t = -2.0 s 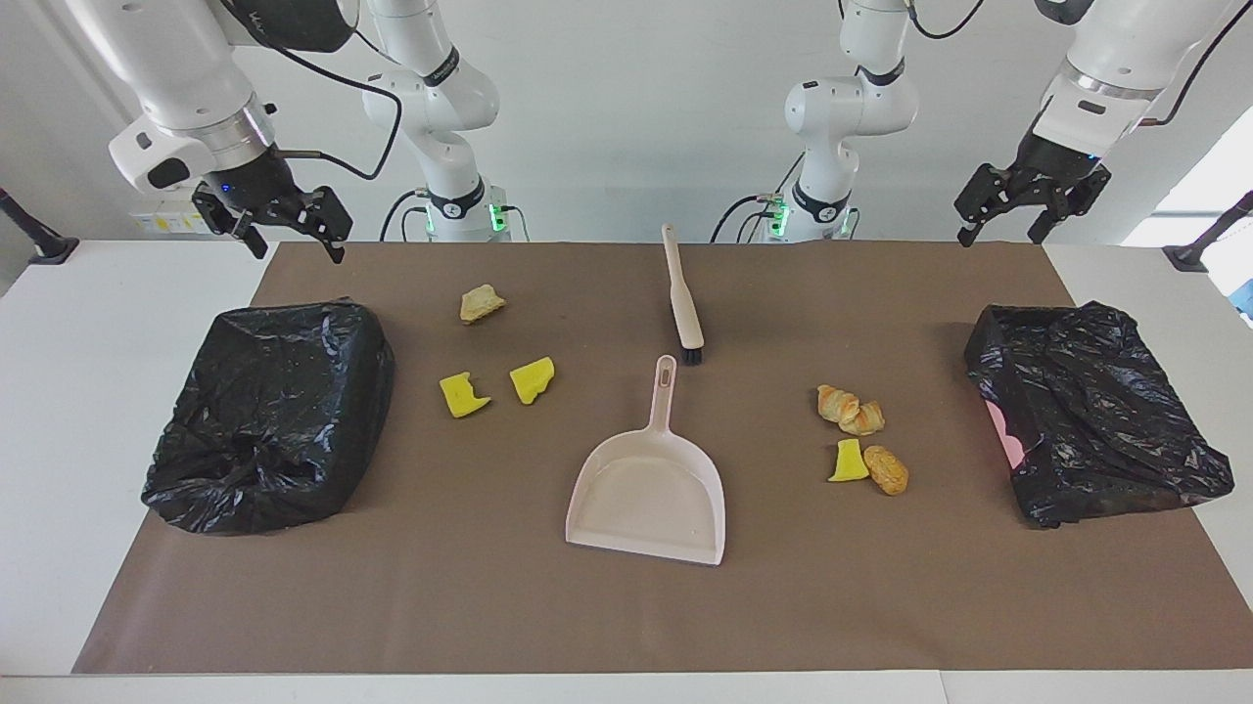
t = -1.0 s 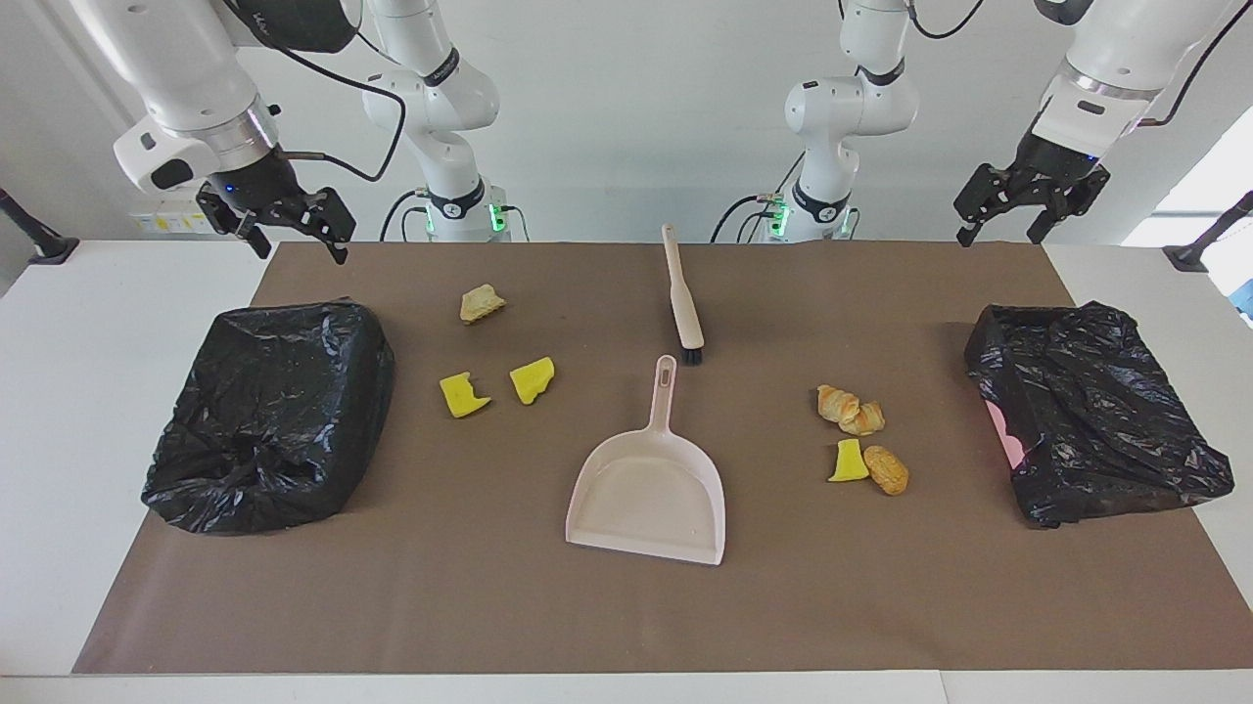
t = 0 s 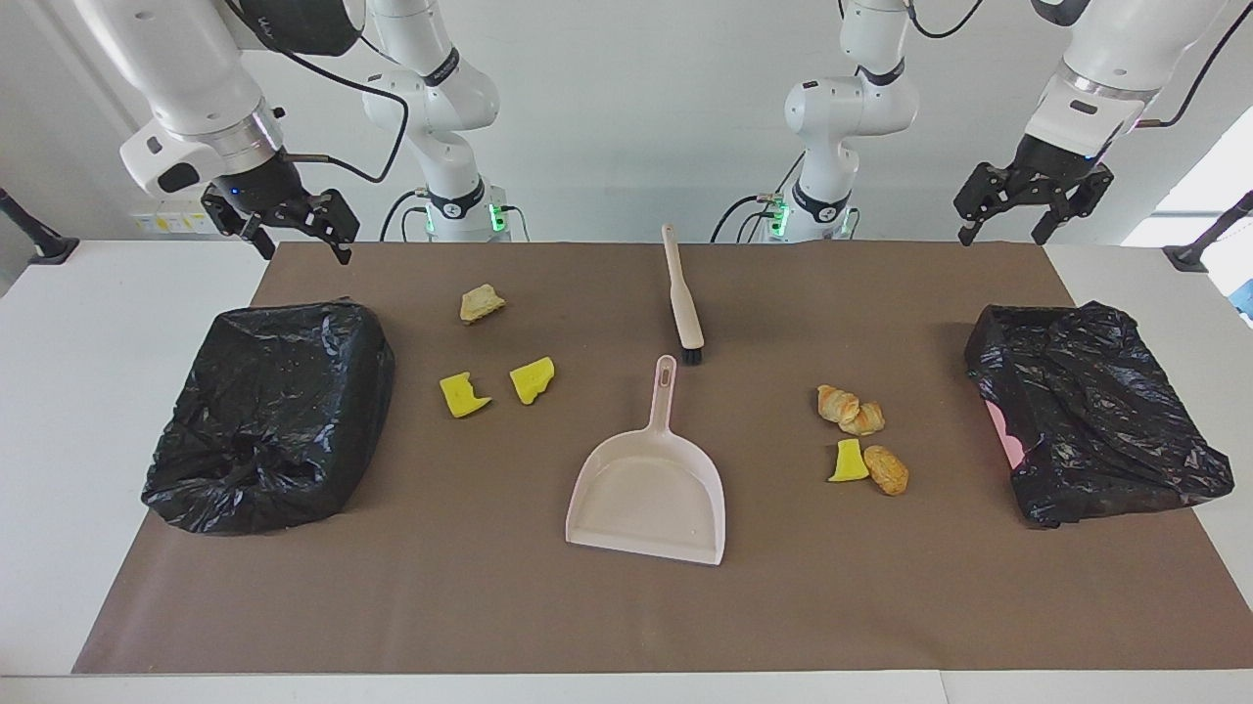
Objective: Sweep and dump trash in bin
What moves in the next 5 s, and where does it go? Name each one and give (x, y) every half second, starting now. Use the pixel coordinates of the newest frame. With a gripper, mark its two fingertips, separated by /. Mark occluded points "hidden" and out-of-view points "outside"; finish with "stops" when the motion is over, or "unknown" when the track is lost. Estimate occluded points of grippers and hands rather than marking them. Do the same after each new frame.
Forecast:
pink dustpan: (648, 485) (648, 485) (648, 485) (648, 485) (648, 485) (648, 485) (648, 485) (647, 485) (638, 488) (654, 480) (675, 452)
hand brush with black bristles: (681, 299) (681, 299) (681, 299) (681, 299) (681, 299) (681, 299) (682, 299) (686, 300) (722, 306) (798, 316) (902, 344)
robot's left gripper: (969, 240)/(1038, 239) (961, 239)/(1032, 238) (827, 240)/(889, 239) (722, 241)/(776, 241) (667, 251)/(714, 249) (648, 256)/(693, 254) (651, 260)/(693, 257) (667, 264)/(679, 263) (697, 263)/(709, 262) (784, 264)/(797, 263) (897, 303)/(911, 301)
robot's right gripper: (273, 254)/(344, 259) (274, 254)/(345, 259) (279, 253)/(349, 258) (329, 273)/(400, 273) (416, 345)/(483, 344) (521, 390)/(580, 395) (598, 397)/(653, 409) (629, 400)/(682, 412) (648, 408)/(666, 412) (649, 396)/(669, 397) (622, 374)/(639, 365)

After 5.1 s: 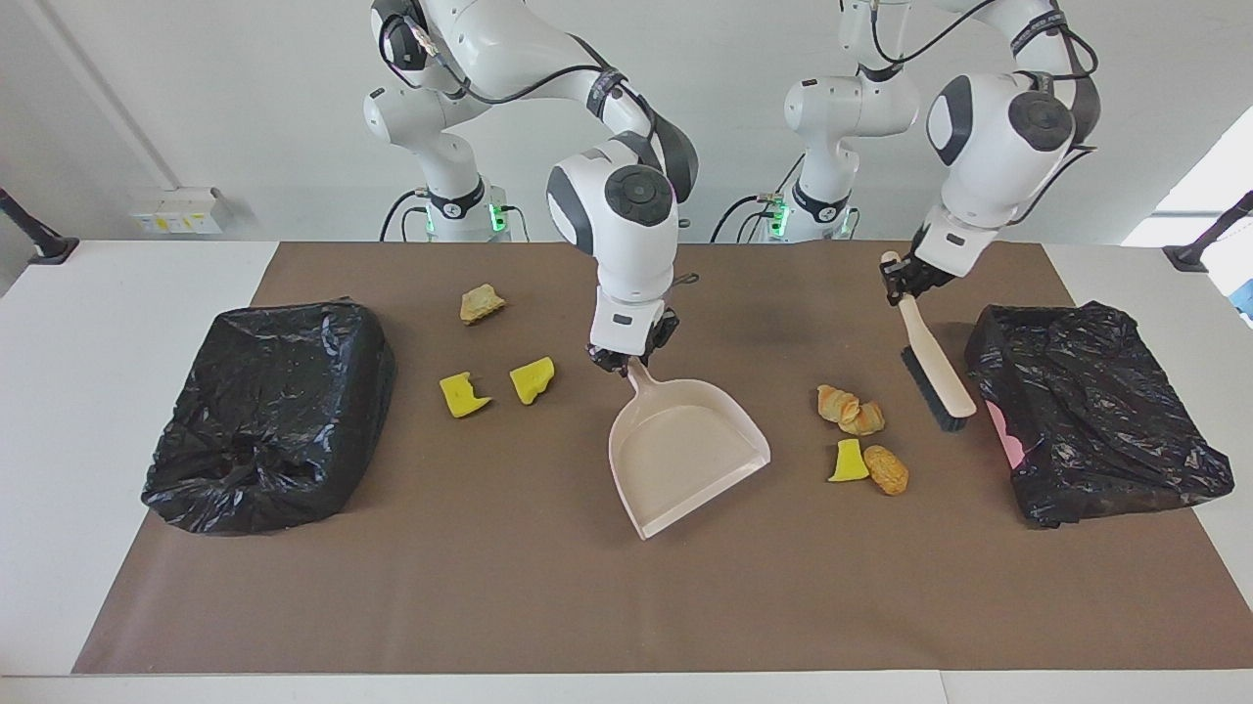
pink dustpan: (679, 444) (671, 428) (644, 393) (646, 391) (646, 391) (646, 391) (648, 389) (646, 383) (644, 373) (640, 383) (615, 398)
hand brush with black bristles: (928, 352) (951, 384) (920, 419) (888, 427) (758, 404) (719, 388) (792, 358) (776, 344) (717, 329) (695, 342) (695, 353)
striped croissant: (838, 405) (838, 405) (838, 405) (833, 403) (749, 368) (734, 358) (726, 353) (718, 353) (696, 355) (665, 362) (647, 373)
pale bread piece: (861, 418) (861, 418) (861, 418) (850, 418) (740, 387) (711, 370) (704, 366) (697, 361) (682, 360) (673, 379) (670, 385)
yellow sponge scrap: (848, 462) (848, 462) (848, 462) (836, 460) (695, 401) (661, 369) (660, 363) (654, 356) (642, 348) (629, 357) (609, 371)
golden brown nugget: (885, 469) (885, 469) (885, 469) (868, 468) (731, 437) (664, 423) (669, 392) (665, 380) (654, 371) (636, 383) (613, 398)
robot's left gripper: (916, 312)/(930, 310) (917, 358)/(932, 356) (891, 372)/(905, 370) (837, 378)/(851, 379) (751, 356)/(764, 359) (704, 336)/(717, 338) (776, 298)/(788, 296) (730, 269)/(742, 266) (696, 286)/(709, 285) (669, 293)/(682, 294) (671, 305)/(683, 305)
robot's right gripper: (615, 377)/(631, 367) (582, 377)/(590, 362) (575, 380)/(578, 364) (579, 383)/(581, 367) (580, 382)/(582, 367) (580, 382)/(582, 366) (580, 382)/(582, 366) (575, 380)/(574, 364) (575, 377)/(572, 361) (575, 384)/(575, 368) (541, 390)/(544, 373)

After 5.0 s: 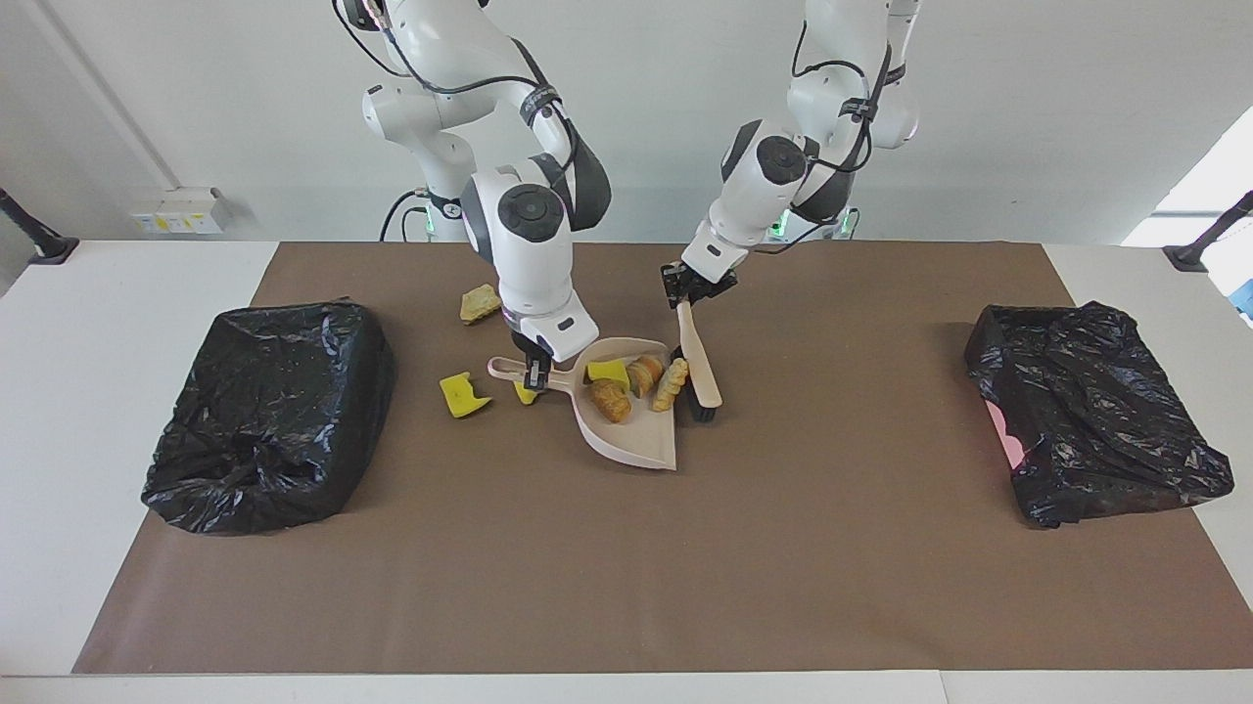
pink dustpan: (613, 399) (607, 398) (606, 386) (590, 378) (627, 381) (627, 383) (610, 396) (605, 411) (568, 406) (511, 396) (414, 378)
hand brush with black bristles: (695, 354) (756, 367) (780, 362) (764, 390) (719, 398) (709, 397) (663, 368) (699, 368) (703, 330) (671, 305) (648, 303)
striped croissant: (646, 374) (641, 371) (639, 361) (619, 354) (658, 358) (660, 360) (642, 364) (644, 375) (609, 368) (555, 356) (461, 337)
pale bread piece: (670, 385) (692, 404) (689, 426) (686, 426) (691, 425) (685, 421) (629, 398) (627, 411) (592, 406) (538, 396) (439, 378)
yellow sponge scrap: (607, 372) (603, 370) (600, 361) (584, 353) (623, 356) (625, 358) (609, 364) (605, 375) (567, 370) (511, 360) (414, 343)
golden brown nugget: (611, 399) (606, 399) (606, 388) (588, 380) (625, 383) (627, 385) (598, 398) (587, 410) (549, 408) (493, 400) (394, 384)
robot's left gripper: (673, 307)/(685, 307) (737, 307)/(750, 306) (749, 309)/(762, 307) (713, 355)/(726, 355) (695, 349)/(708, 350) (668, 329)/(681, 330) (652, 317)/(665, 319) (672, 319)/(686, 320) (700, 263)/(714, 261) (652, 263)/(664, 263) (628, 262)/(641, 262)
robot's right gripper: (540, 390)/(542, 373) (530, 389)/(533, 372) (532, 380)/(534, 363) (522, 368)/(524, 352) (562, 368)/(564, 352) (548, 374)/(551, 359) (541, 381)/(546, 365) (531, 392)/(536, 375) (496, 397)/(501, 379) (425, 385)/(431, 366) (315, 373)/(322, 353)

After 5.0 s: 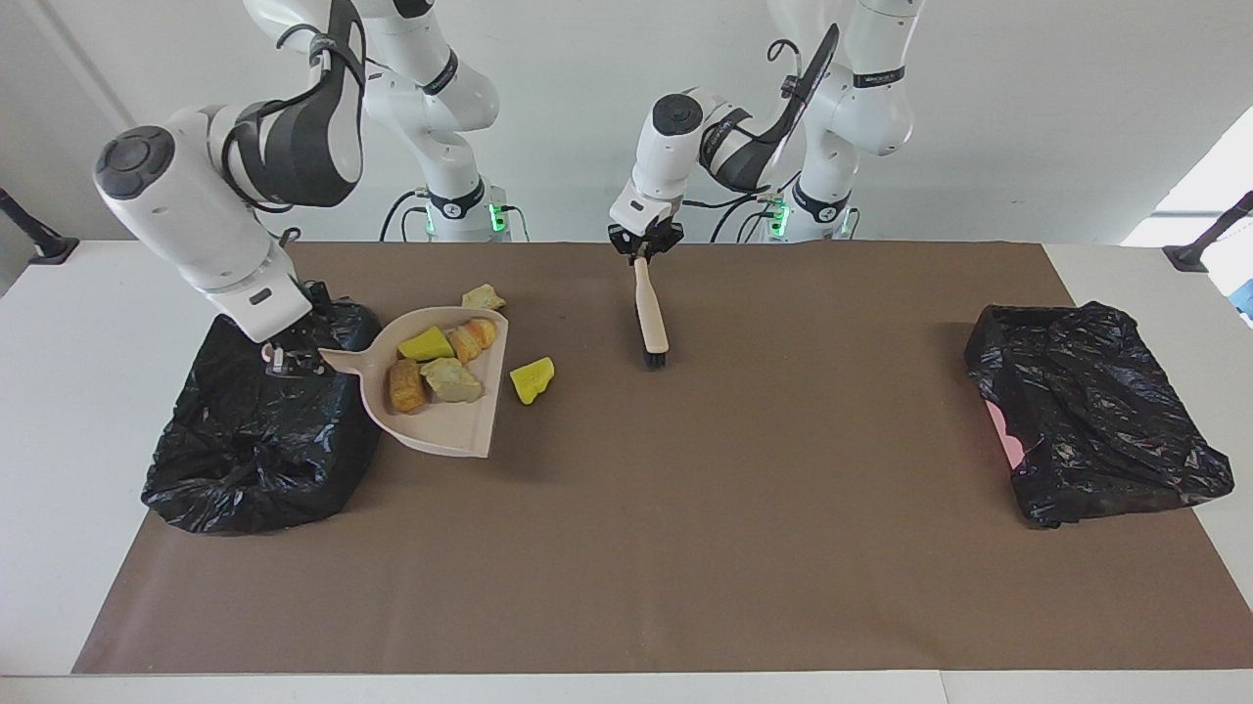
pink dustpan: (425, 379) (293, 363) (215, 356) (196, 351) (164, 336) (159, 323) (242, 355) (349, 398) (450, 443) (542, 469) (613, 484)
striped croissant: (472, 338) (347, 325) (281, 325) (306, 351) (331, 352) (333, 352) (333, 352) hidden (333, 352) stops
pale bread piece: (450, 379) (322, 366) (271, 366) (292, 356) (299, 354) (300, 354) (300, 354) hidden (300, 354) stops
yellow sponge scrap: (425, 344) (298, 328) (228, 325) (240, 333) (239, 333) (245, 344) hidden (241, 356) stops
golden brown nugget: (405, 385) (275, 367) (227, 364) (282, 390) (281, 411) stops
robot's left gripper: (629, 263)/(642, 262) (628, 269)/(640, 268) (629, 271)/(641, 271) (639, 289)/(680, 284) (724, 333)/(771, 322) (815, 355)/(863, 347) (908, 330)/(960, 329) (960, 267)/(1022, 267) (948, 229)/(1015, 230) stops
robot's right gripper: (325, 373)/(332, 354) (187, 351)/(196, 332) (99, 340)/(106, 320) (101, 337)/(103, 316) (64, 315)/(67, 294) (31, 282)/(37, 261) (133, 320)/(144, 302) (260, 347)/(277, 332) (389, 381)/(408, 370) (511, 388)/(531, 383) (607, 400)/(626, 400)

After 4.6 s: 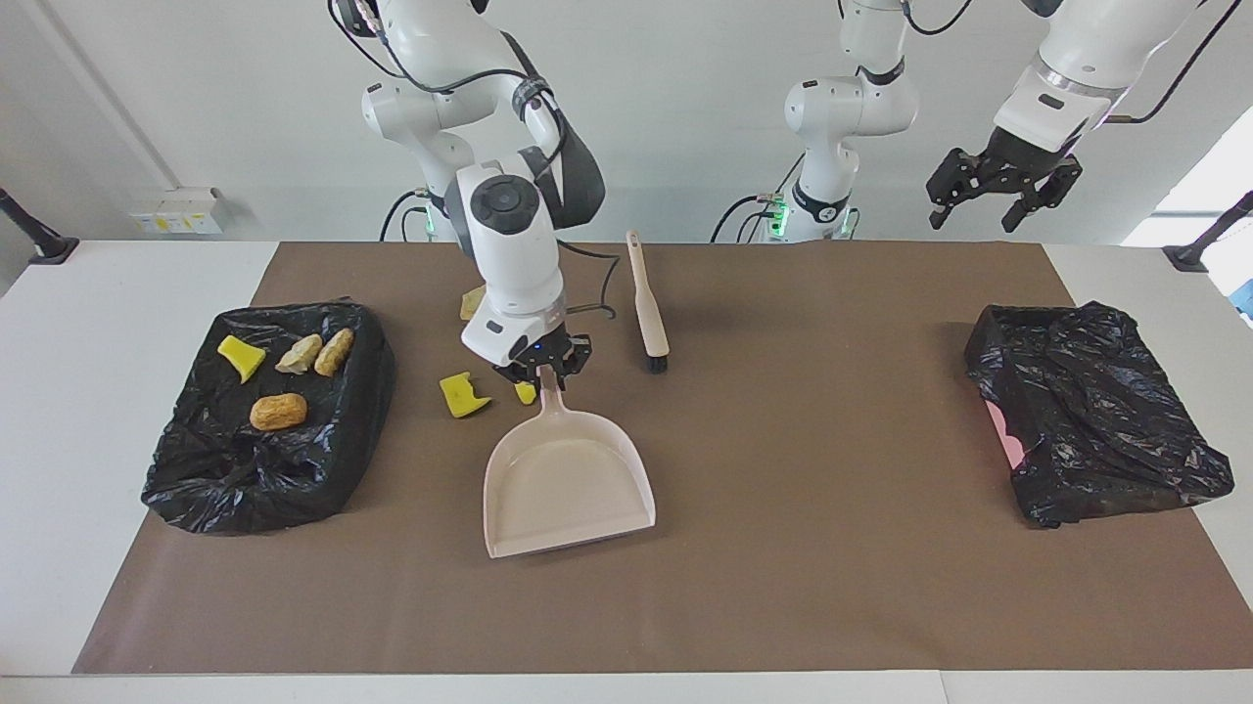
pink dustpan: (566, 475) (632, 488) stops
robot's left gripper: (940, 224)/(1007, 226) (947, 229)/(1016, 231) (950, 230)/(1018, 232) (961, 231)/(1029, 232) (957, 231)/(1025, 232) (965, 231)/(1033, 231) (963, 231)/(1031, 231) (906, 287)/(975, 291) (771, 362)/(836, 371) (675, 406)/(736, 412) (630, 395)/(686, 402)
robot's right gripper: (540, 391)/(560, 387) (624, 409)/(643, 409) (611, 400)/(665, 399) (611, 315)/(669, 313) (618, 274)/(672, 272) (617, 272)/(666, 268) (619, 275)/(664, 270) (622, 275)/(653, 273) (631, 275)/(643, 274) stops

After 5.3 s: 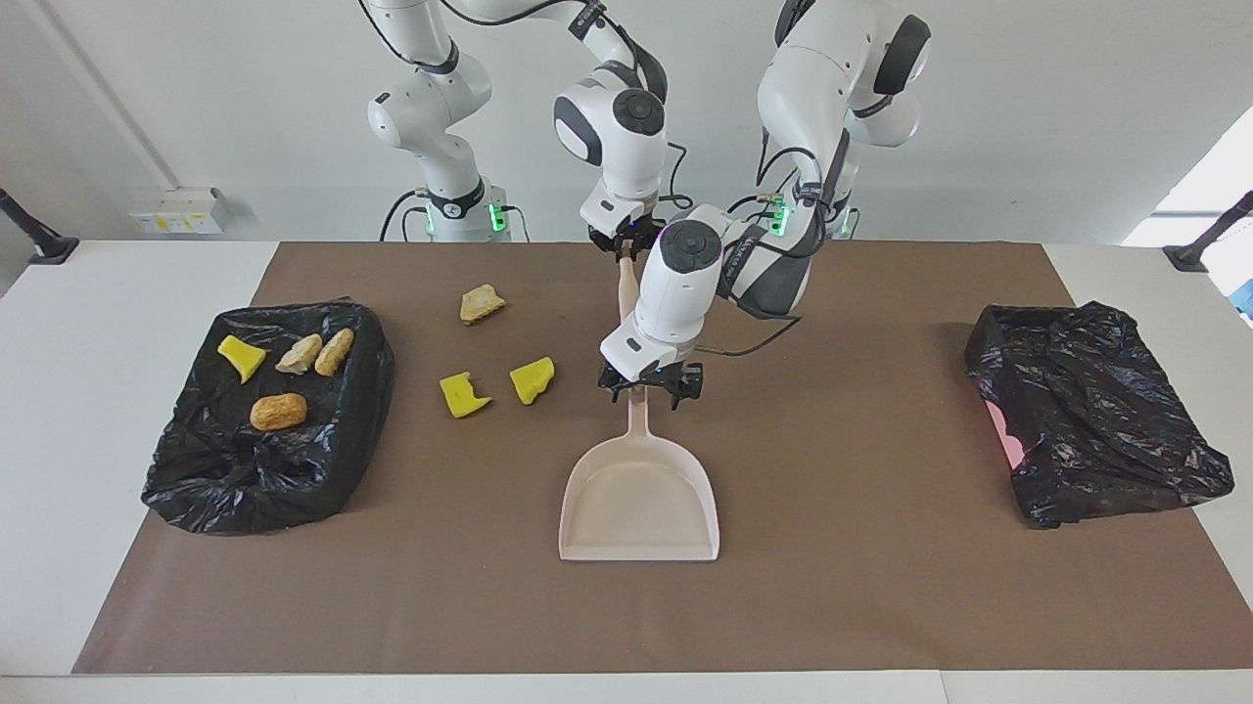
pink dustpan: (638, 489) (638, 489) (644, 493) (687, 469) (680, 417) (674, 396) stops
hand brush with black bristles: (629, 289) (559, 279) (489, 283) (454, 278) (465, 278) (505, 313) (531, 347) (541, 350) (475, 347) (430, 342) (464, 348)
pale bread piece: (480, 303) (480, 303) (480, 303) (480, 303) (483, 303) (529, 335) (554, 369) (576, 378) stops
yellow sponge scrap: (531, 377) (531, 377) (531, 377) (531, 377) (531, 377) (531, 377) (544, 406) (571, 418) stops
robot's left gripper: (617, 399)/(671, 406) (623, 401)/(658, 405) (645, 400)/(663, 403) (732, 378)/(749, 388) (760, 364)/(770, 380) (754, 360)/(760, 375) (757, 352)/(763, 366) stops
robot's right gripper: (618, 259)/(631, 258) (557, 232)/(571, 233) (500, 232)/(513, 236) (472, 229)/(485, 234) (483, 236)/(494, 240) (526, 271)/(538, 276) (550, 306)/(562, 311) (574, 307)/(587, 311) (495, 295)/(508, 301) (442, 293)/(455, 297) (474, 303)/(487, 305)

